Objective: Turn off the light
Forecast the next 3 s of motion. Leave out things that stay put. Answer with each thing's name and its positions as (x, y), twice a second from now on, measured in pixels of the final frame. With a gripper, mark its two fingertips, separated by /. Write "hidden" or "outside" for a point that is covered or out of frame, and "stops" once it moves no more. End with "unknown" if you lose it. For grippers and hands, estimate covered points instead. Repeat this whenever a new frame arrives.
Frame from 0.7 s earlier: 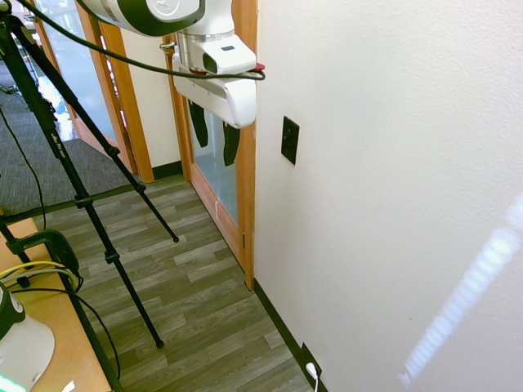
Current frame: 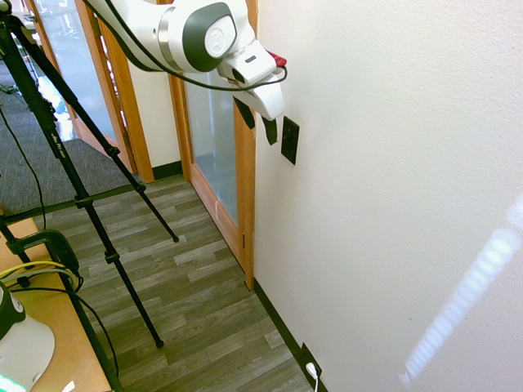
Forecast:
gripper: (273, 140)/(254, 126) (283, 140)/(266, 129) (295, 142)/(281, 131) (291, 140)/(280, 131) (289, 139)/(285, 135) (285, 140)/(285, 140) (285, 143)/(285, 143)

